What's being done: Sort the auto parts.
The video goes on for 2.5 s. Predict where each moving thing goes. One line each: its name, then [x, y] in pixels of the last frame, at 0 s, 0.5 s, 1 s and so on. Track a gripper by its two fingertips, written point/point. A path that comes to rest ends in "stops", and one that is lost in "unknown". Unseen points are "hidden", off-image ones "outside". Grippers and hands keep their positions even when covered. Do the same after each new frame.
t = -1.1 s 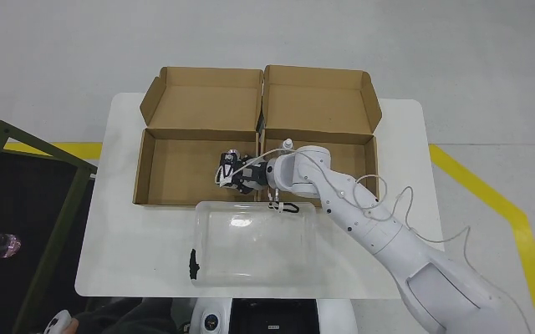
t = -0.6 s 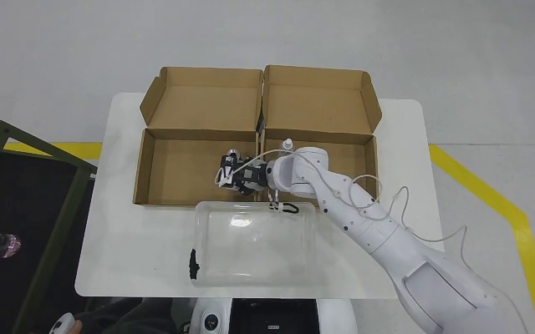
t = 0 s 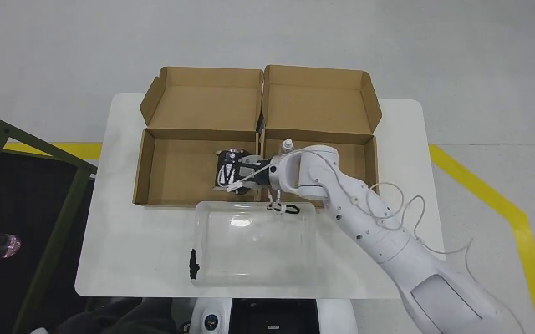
robot's right gripper: [216, 191]/[221, 154] [220, 195]/[231, 144] [268, 192]/[293, 140] [329, 190]/[371, 146] [369, 195]/[424, 158] [374, 197]/[429, 161]

